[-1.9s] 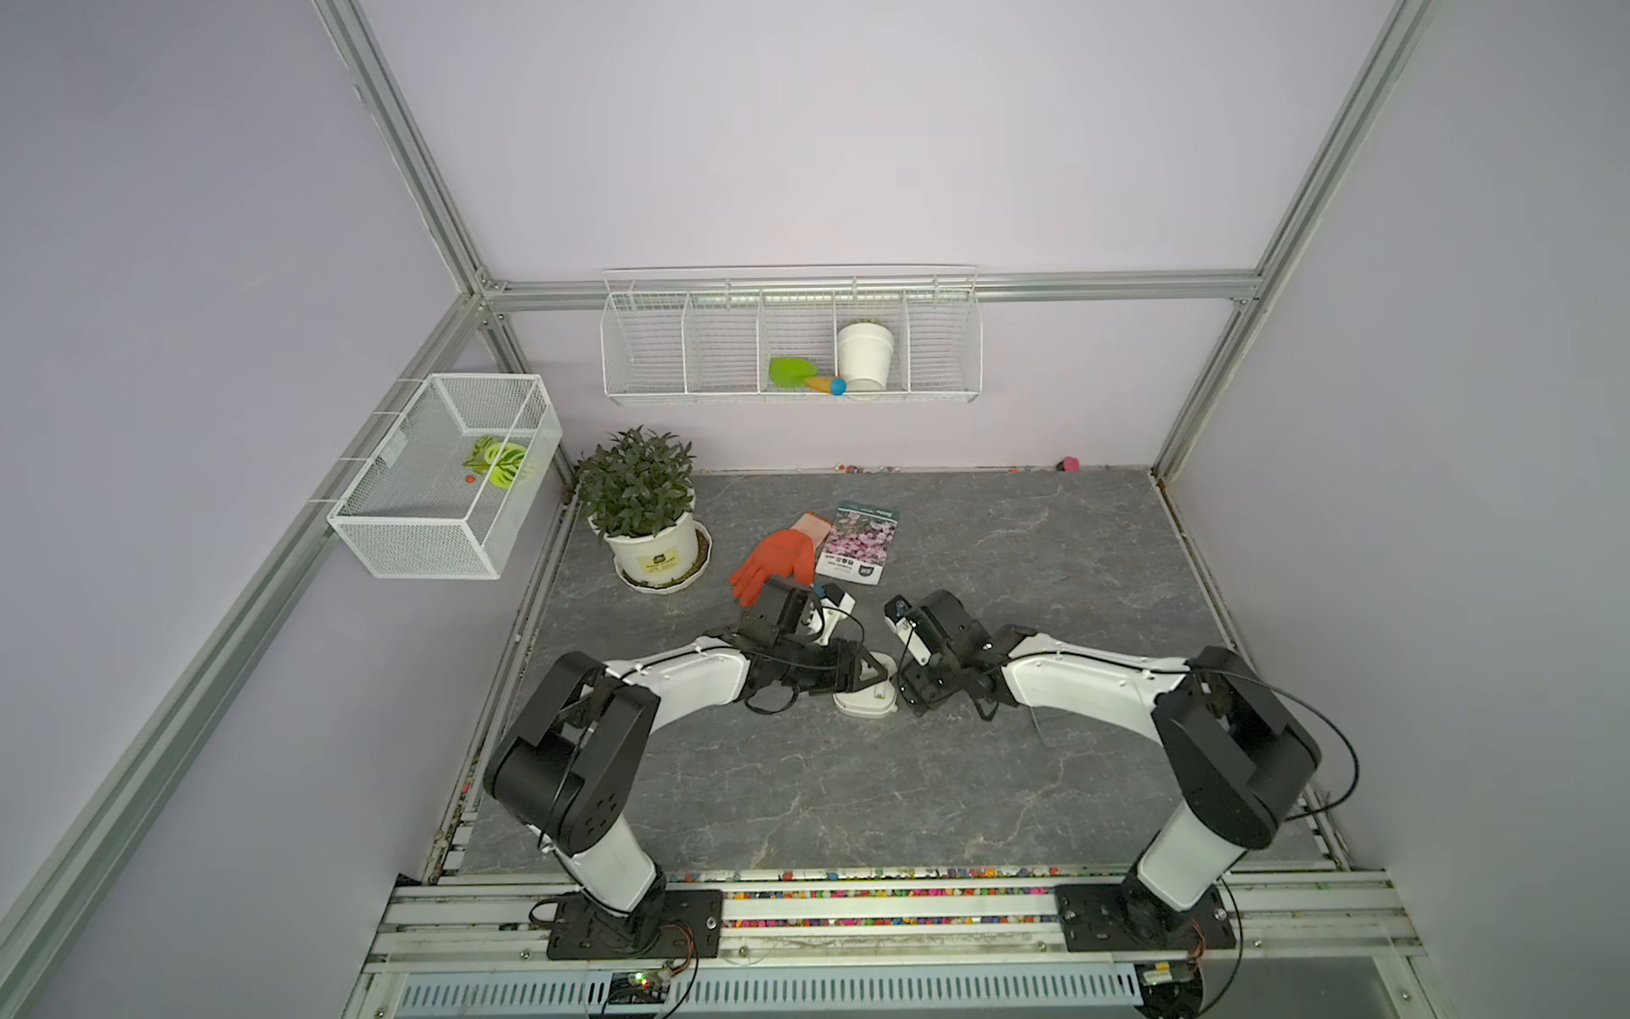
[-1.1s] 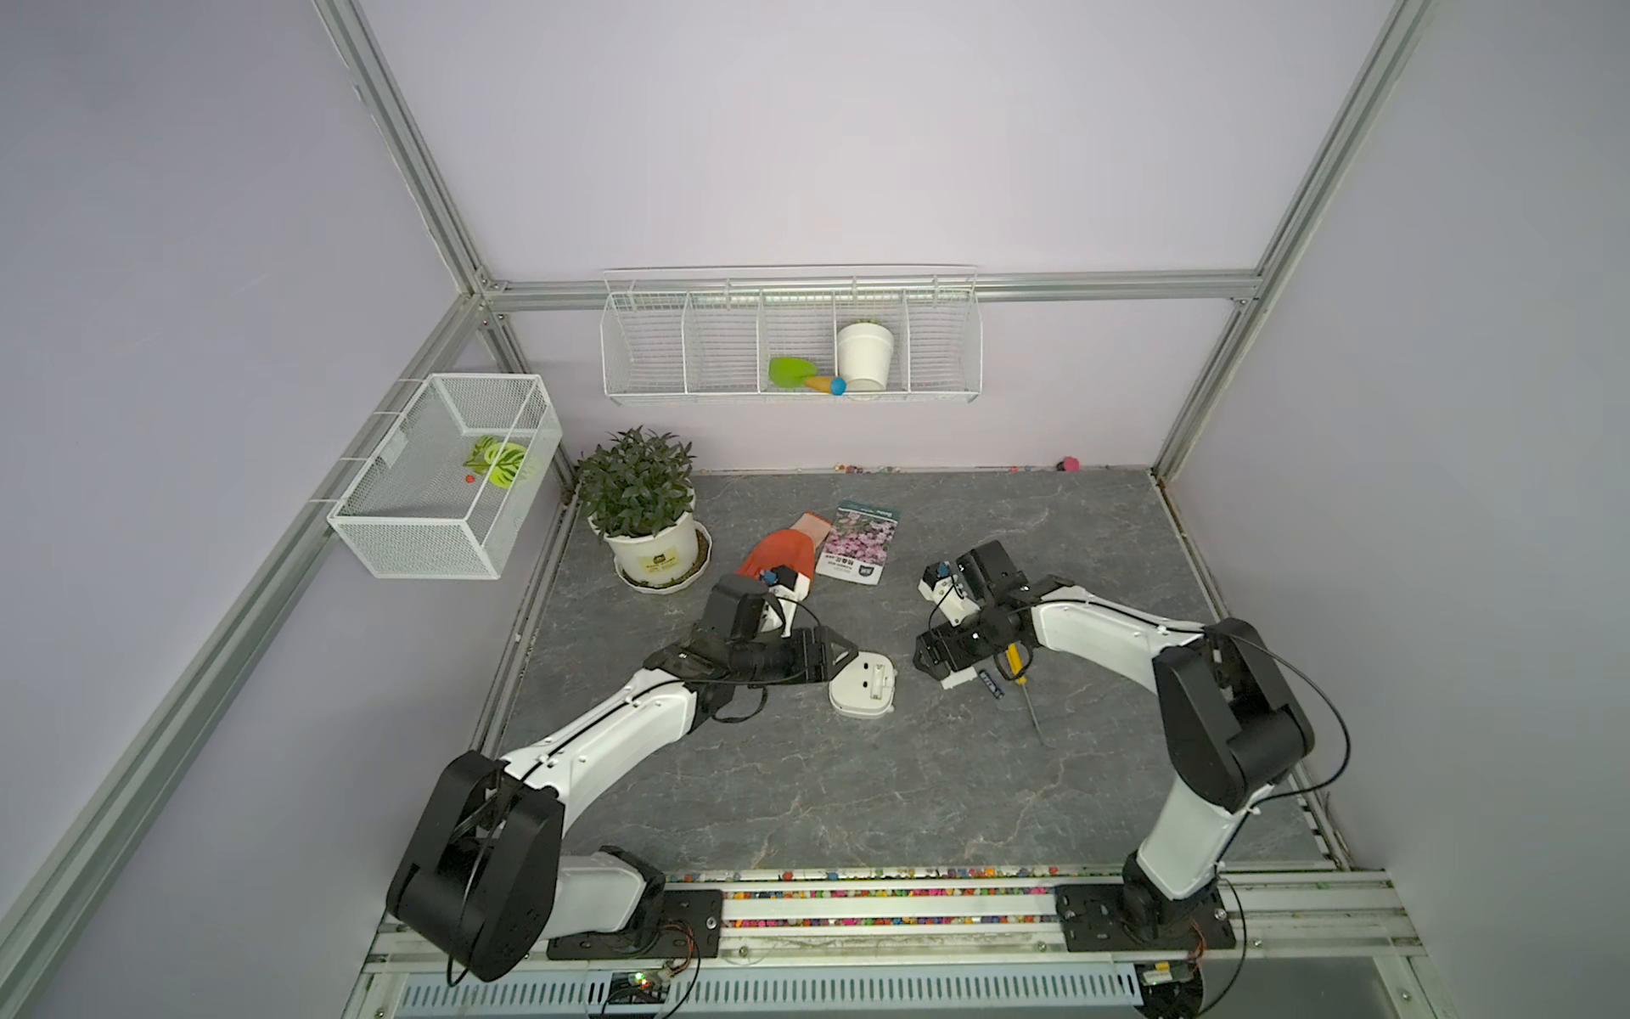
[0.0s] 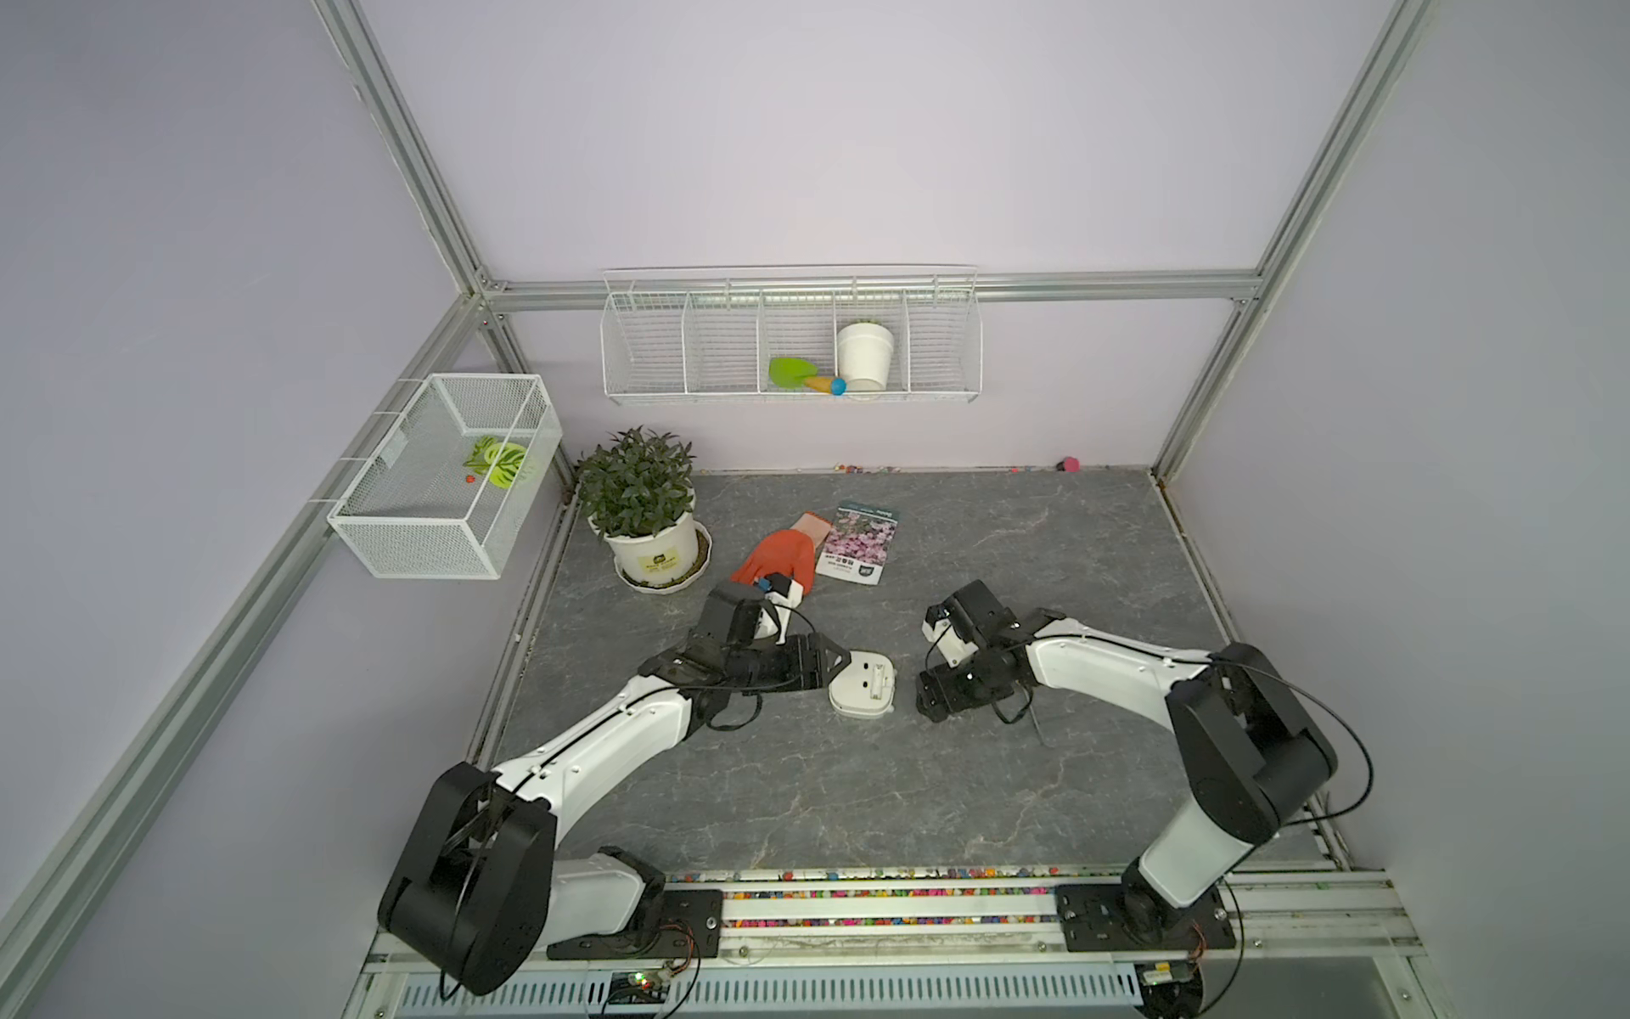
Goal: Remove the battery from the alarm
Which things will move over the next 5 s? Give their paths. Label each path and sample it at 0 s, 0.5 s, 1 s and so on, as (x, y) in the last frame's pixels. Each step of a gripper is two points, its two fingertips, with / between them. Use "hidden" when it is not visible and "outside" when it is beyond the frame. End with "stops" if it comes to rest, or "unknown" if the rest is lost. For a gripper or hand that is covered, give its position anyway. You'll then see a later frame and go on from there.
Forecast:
small white battery cover: hidden hidden (942, 701) (940, 701) (937, 699) (918, 688) (897, 678) stops
robot's left gripper: (814, 663)/(849, 658) (813, 665)/(848, 661) (812, 664)/(847, 660) (811, 662)/(846, 658) (809, 663)/(845, 659) (801, 662)/(836, 653) (818, 676)/(845, 663) (837, 690)/(860, 679) stops
robot's right gripper: (916, 706)/(962, 695) (915, 717)/(959, 712) (943, 705)/(962, 714) (940, 697)/(948, 703) (944, 700)/(945, 701) (950, 699)/(952, 700) (901, 674)/(903, 675) stops

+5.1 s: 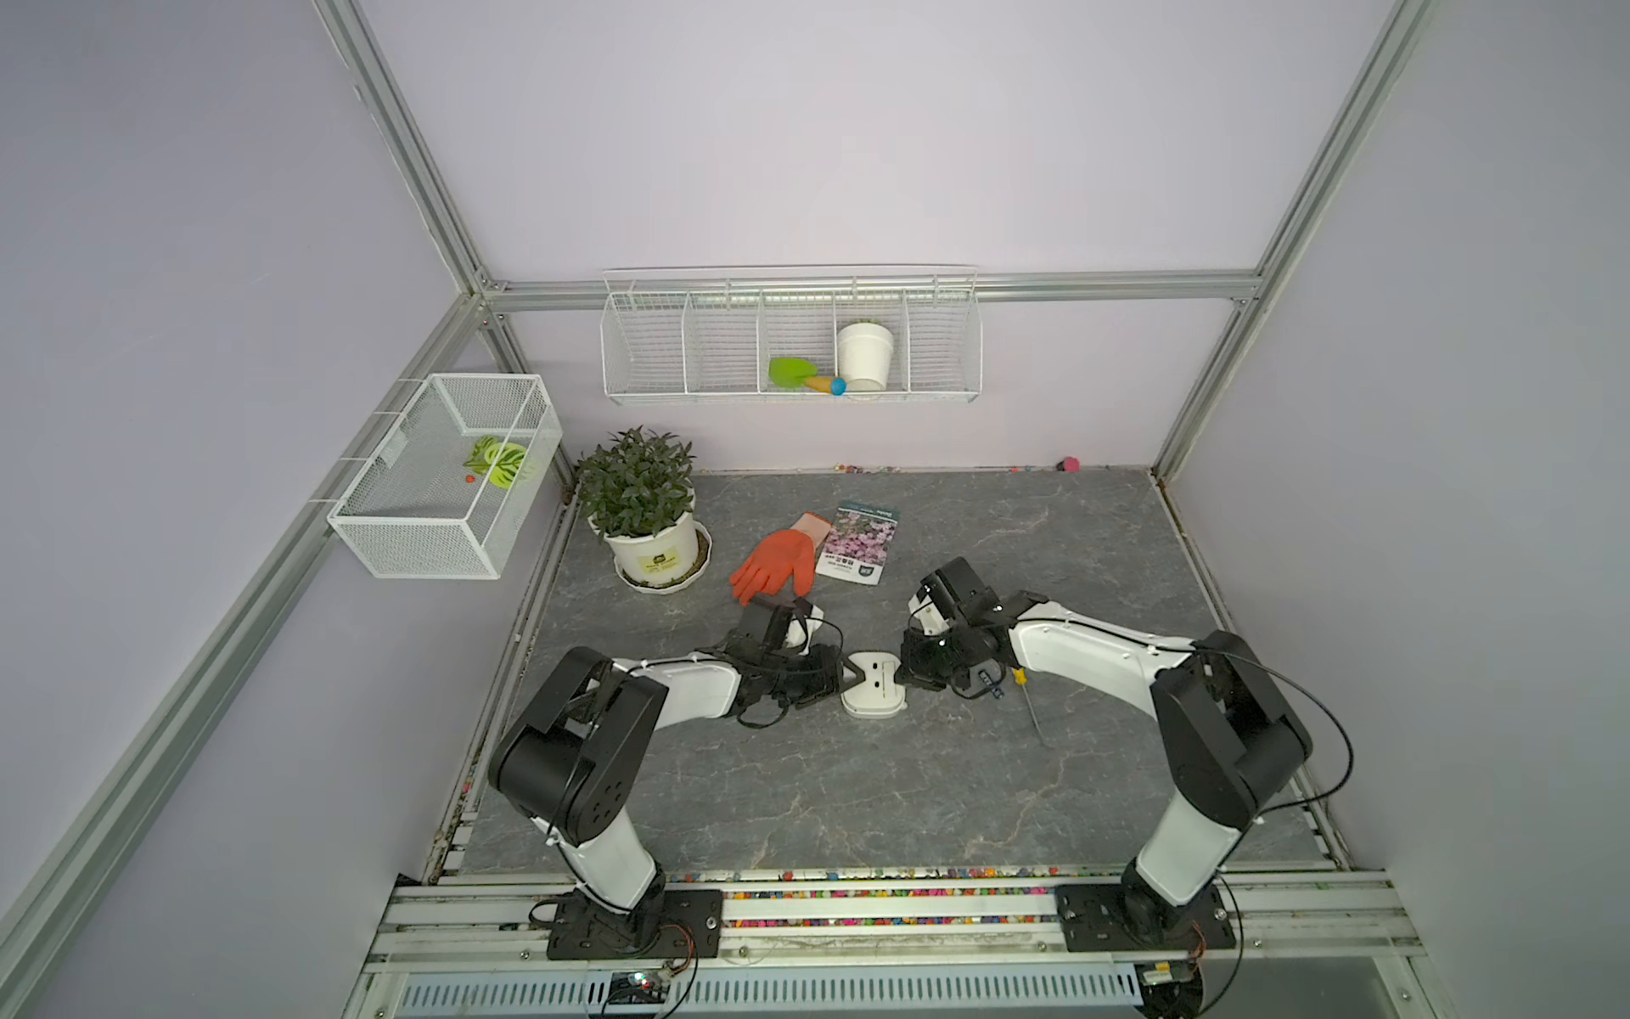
robot's right gripper: (893, 676)/(894, 677) (890, 670)/(892, 671) (894, 673)/(896, 674) (895, 671)/(896, 671) (895, 673)/(896, 673) (892, 672)/(894, 672) (885, 672)/(896, 675) (888, 675)/(911, 679) (893, 670)/(917, 673) (903, 656)/(945, 657) (905, 679)/(925, 621)

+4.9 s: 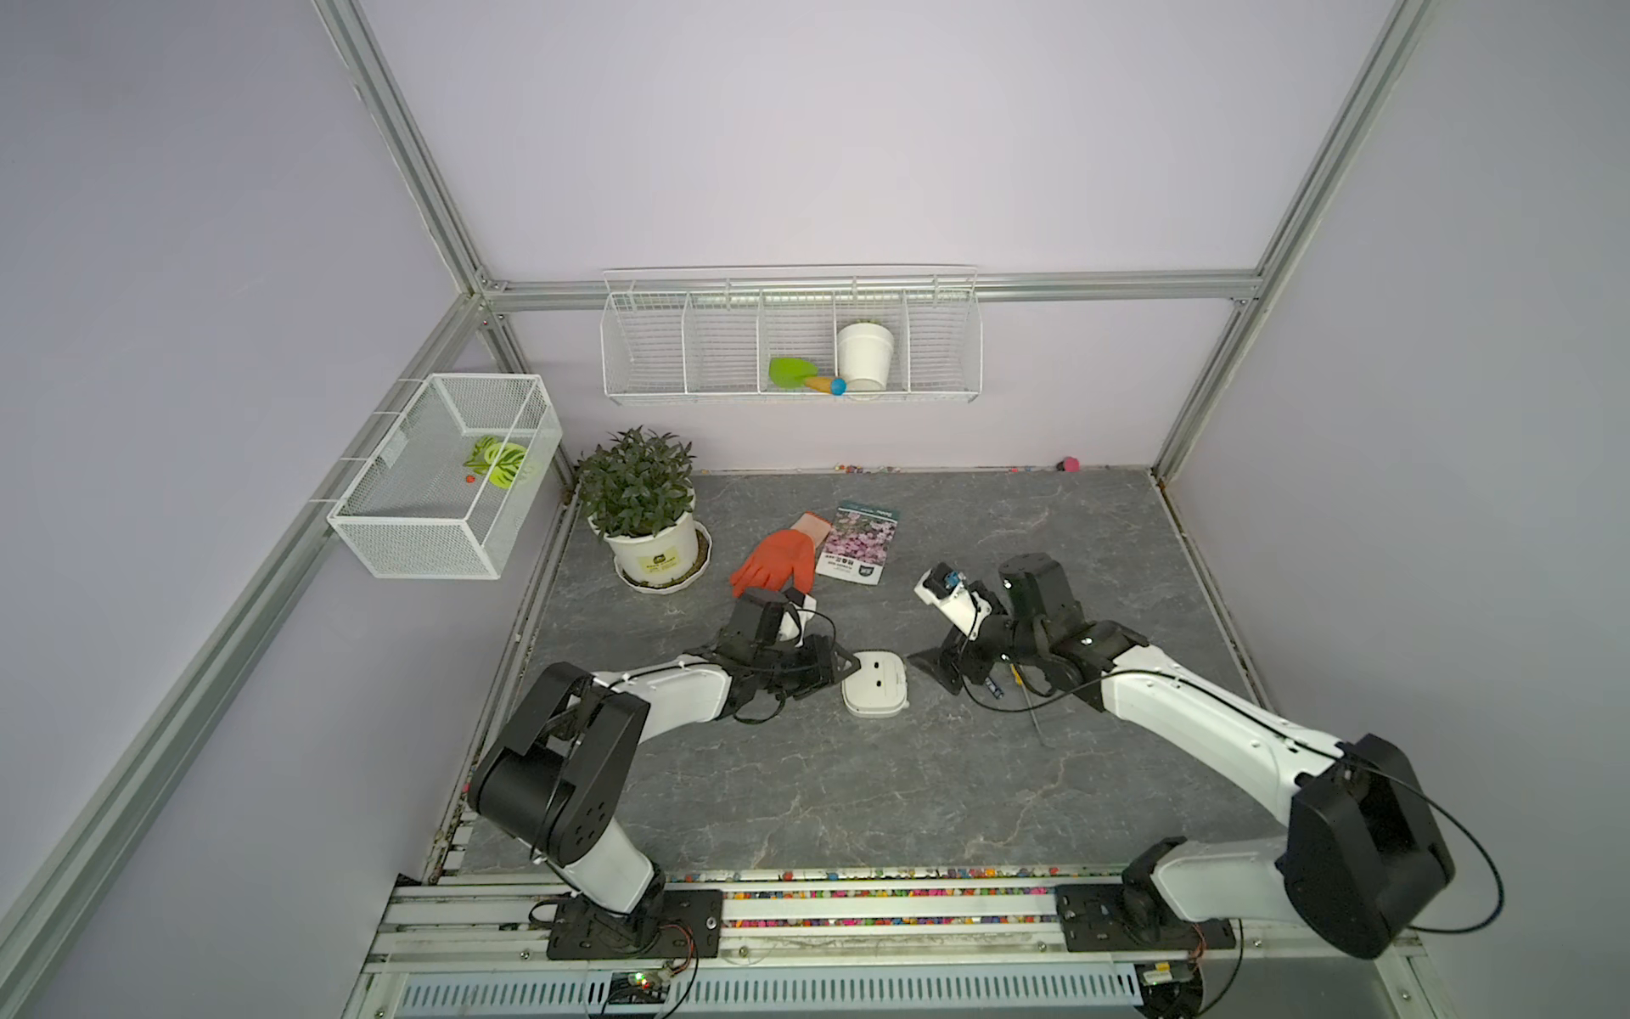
white alarm clock: (874, 685) (874, 683) (874, 683) (870, 681) (866, 659) (865, 642) (856, 632) hidden hidden (877, 674) (879, 677)
small white battery cover: (894, 678) (892, 678) (890, 678) (883, 678) (881, 659) (882, 645) (874, 635) hidden hidden hidden hidden
robot's left gripper: (839, 675)/(859, 666) (842, 681)/(860, 673) (842, 682)/(860, 673) (836, 682)/(863, 669) (824, 669)/(851, 648) (845, 659)/(856, 648) (835, 648)/(850, 641) (830, 654)/(858, 661) (852, 668)/(875, 683) (856, 667)/(906, 703) (823, 634)/(889, 657)
robot's right gripper: (909, 656)/(942, 608) (893, 704)/(894, 643) (883, 704)/(884, 646) (880, 703)/(881, 650) (877, 675)/(885, 619) (871, 669)/(881, 612) (894, 672)/(911, 610) (985, 596)/(1047, 557) (1029, 595)/(1099, 576) (1035, 597)/(1105, 580) (1070, 590)/(1142, 588)

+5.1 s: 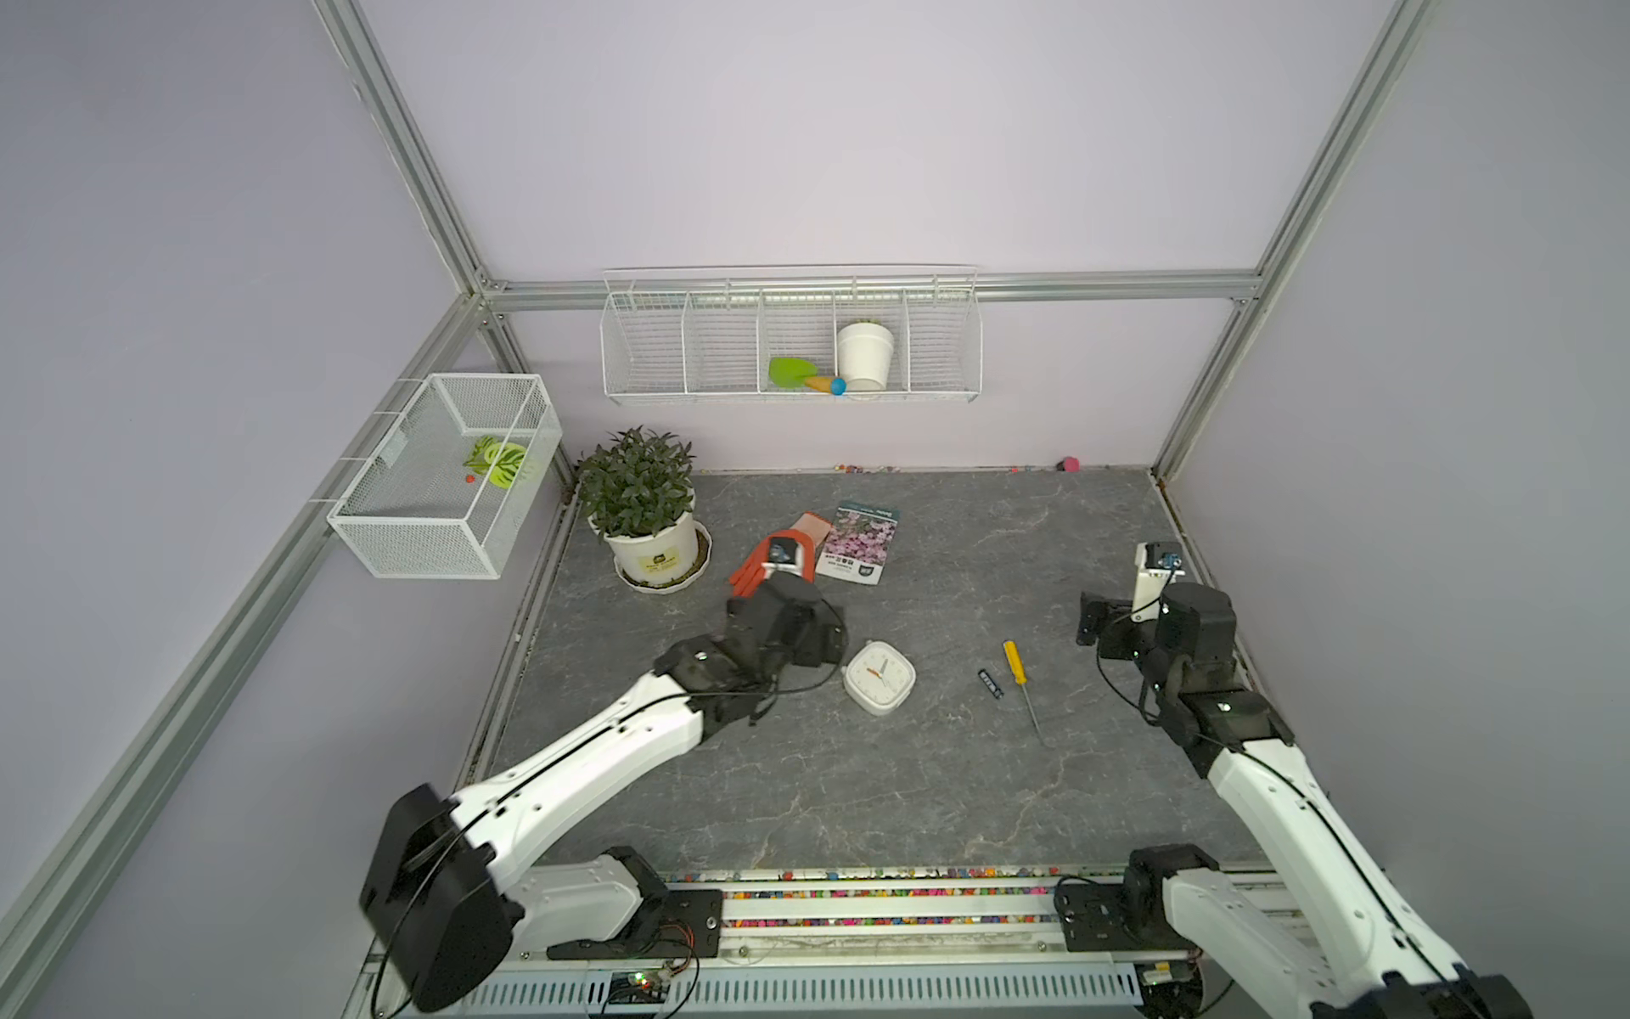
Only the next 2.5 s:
robot's left gripper: (766, 606)/(836, 613) (601, 629)/(669, 597) (552, 647)/(617, 606) (570, 643)/(634, 614) (598, 611)/(661, 592) (599, 610)/(662, 592)
robot's right gripper: (1085, 598)/(1154, 607) (1072, 631)/(1134, 646) (1069, 611)/(1131, 623) stops

